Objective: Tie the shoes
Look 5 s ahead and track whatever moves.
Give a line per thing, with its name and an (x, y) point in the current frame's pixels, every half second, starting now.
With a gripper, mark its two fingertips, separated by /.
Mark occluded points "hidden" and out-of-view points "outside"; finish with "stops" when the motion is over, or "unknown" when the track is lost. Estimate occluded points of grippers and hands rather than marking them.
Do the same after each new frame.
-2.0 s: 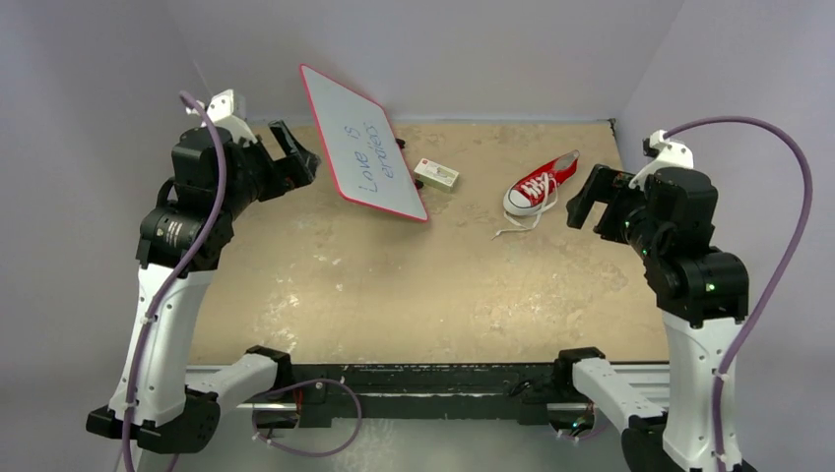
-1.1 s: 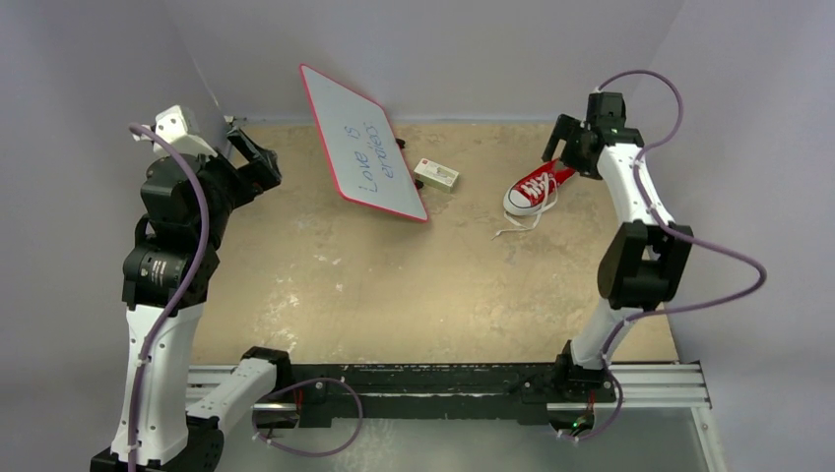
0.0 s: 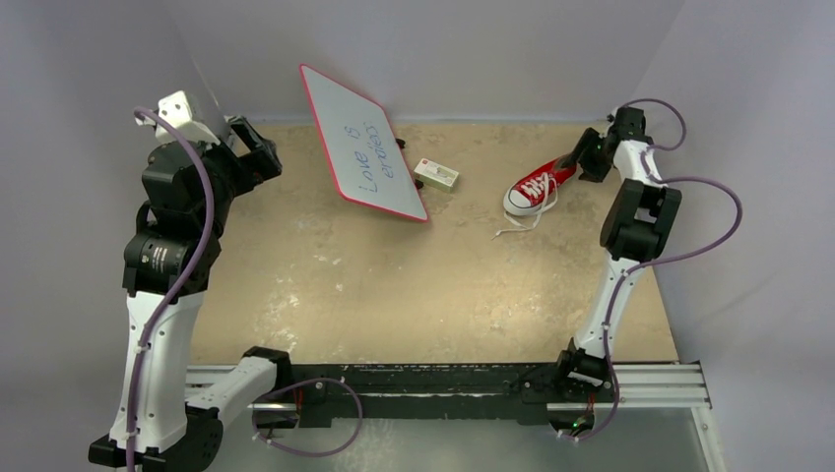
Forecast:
red sneaker with white laces: (540, 184) (537, 192) (483, 223) (455, 252) (455, 252) (455, 253) (457, 268) (452, 283) (482, 289) stops
robot's left gripper: (222, 161)/(270, 142) (229, 151)/(277, 133) (240, 148)/(287, 132) (244, 151)/(291, 135) (233, 148)/(282, 132) (224, 146)/(274, 129) (234, 143)/(279, 119) (233, 150)/(273, 121) (316, 168)/(347, 147) (371, 182)/(400, 167) (433, 222)/(475, 221)
robot's right gripper: (565, 166)/(580, 176) (578, 192)/(581, 194) (500, 239)/(521, 245) (497, 223)/(520, 218) (484, 244)/(497, 229) (490, 245)/(493, 242) (492, 279)/(492, 279) (454, 302)/(454, 302) (495, 324)/(495, 324) (471, 311)/(503, 315) (501, 268)/(527, 281)

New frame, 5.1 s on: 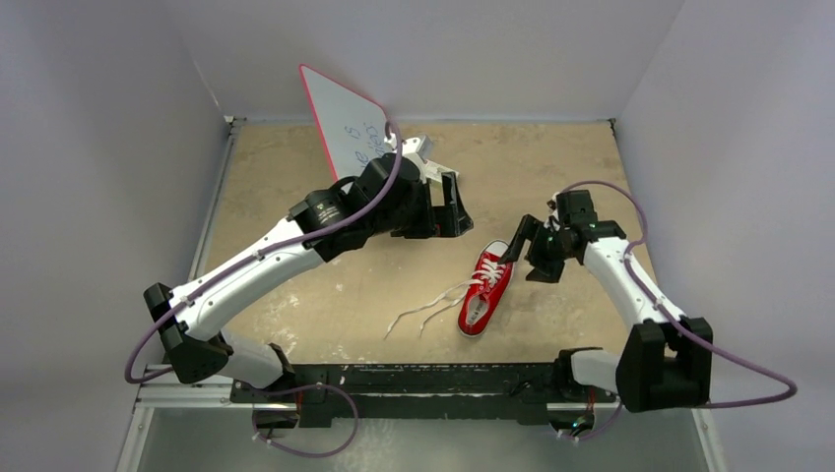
red sneaker with white laces: (485, 288) (488, 291) (492, 287) (494, 286) (491, 289) (475, 303) (470, 305) (470, 304) (468, 301) (465, 283) (463, 272)
robot's left gripper: (429, 224)/(471, 224) (407, 235)/(450, 242) (398, 237)/(440, 247) (392, 240)/(434, 248) (386, 239)/(429, 245) (387, 243)/(430, 252) (388, 253)/(430, 257) (387, 252)/(429, 256) (398, 248)/(440, 256) (391, 242)/(434, 248) (400, 253)/(443, 260)
robot's right gripper: (499, 262)/(524, 277) (477, 259)/(498, 271) (486, 263)/(510, 278) (506, 242)/(532, 255) (513, 257)/(537, 270) (460, 295)/(480, 311) (463, 269)/(497, 274) (454, 282)/(490, 281) (456, 279)/(487, 278) (453, 253)/(484, 253) (461, 236)/(498, 237)

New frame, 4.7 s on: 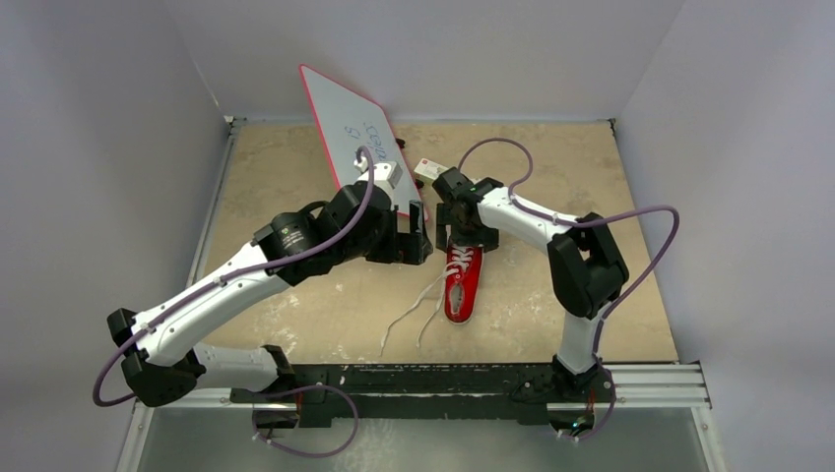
robot's left gripper: (388, 243)/(431, 248) (429, 270)/(471, 283) (386, 309)/(413, 319) (390, 320)/(394, 321) (449, 259)/(450, 259) (462, 257)/(463, 257) (447, 240)/(468, 242) (424, 251)/(449, 257) (416, 281)/(434, 290) (425, 294)/(436, 302) (421, 296)/(439, 307)
robot's right gripper: (449, 249)/(484, 249) (496, 232)/(534, 237) (504, 268)/(541, 277) (501, 275)/(536, 284) (474, 282)/(497, 279) (455, 271)/(466, 267) (482, 256)/(482, 256) (505, 236)/(505, 236) (502, 230)/(502, 230) stops

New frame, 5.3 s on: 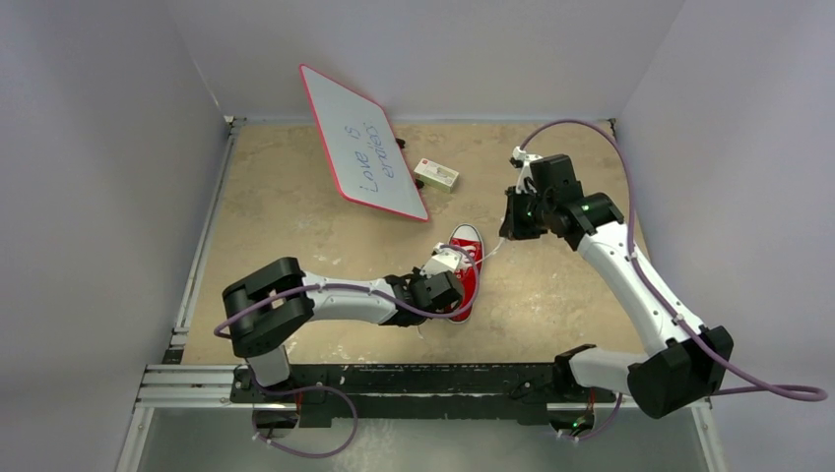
robot's left gripper: (419, 293)/(421, 294) (411, 276)/(412, 277) (396, 285)/(404, 289) (412, 271)/(439, 284) (421, 267)/(446, 279) (423, 264)/(450, 280) (422, 258)/(438, 275) (431, 268)/(440, 280) (443, 259)/(444, 260) (464, 265)/(465, 266) (464, 262)/(465, 263)
robot's right gripper: (503, 232)/(503, 232) (536, 277)/(536, 277) (520, 264)/(546, 268) (493, 289)/(517, 285) (502, 296)/(525, 295) (517, 299)/(527, 299) (518, 273)/(518, 273) (506, 267)/(506, 267) (497, 254)/(497, 254) (491, 232)/(491, 232) (493, 225)/(493, 225)

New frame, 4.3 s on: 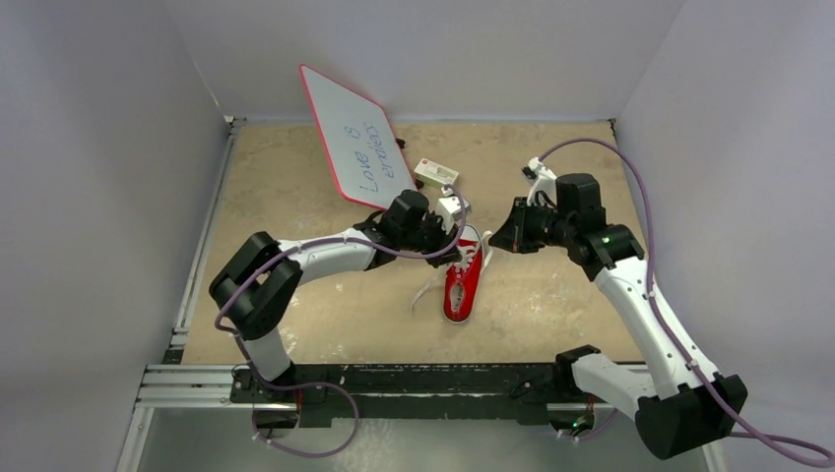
robot's right gripper: (491, 240)/(491, 240) (492, 227)/(492, 227) (494, 224)/(494, 224) (491, 221)/(491, 221) (484, 217)/(484, 217) (487, 207)/(487, 207) (471, 227)/(471, 227) (465, 233)/(465, 233) (458, 253)/(458, 253) (458, 255)/(460, 256) (471, 246)/(489, 251)

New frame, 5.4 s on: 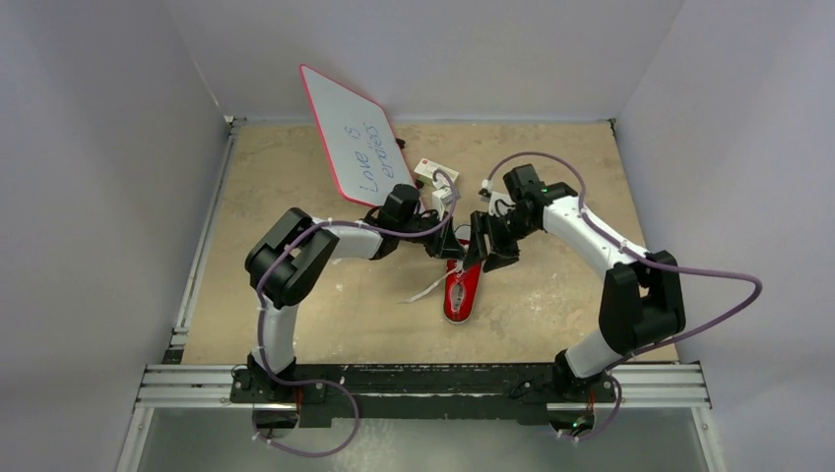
robot's left gripper: (467, 256)/(468, 256) (468, 256)/(468, 256) (468, 256)/(469, 257) (468, 258)/(468, 259) (468, 258)/(468, 259) (468, 258)/(468, 259) (463, 256)/(467, 259) (436, 258)/(445, 266) (436, 280)/(439, 283) (404, 262)/(405, 263) (377, 280)/(378, 281)
robot's right gripper: (466, 266)/(483, 269) (460, 261)/(470, 262) (457, 265)/(466, 265) (458, 269)/(468, 269) (460, 274)/(475, 273) (460, 275)/(467, 275) (477, 289)/(477, 289) (487, 287)/(487, 287) (494, 278)/(494, 278) (549, 278)/(549, 278) (587, 285)/(587, 285)

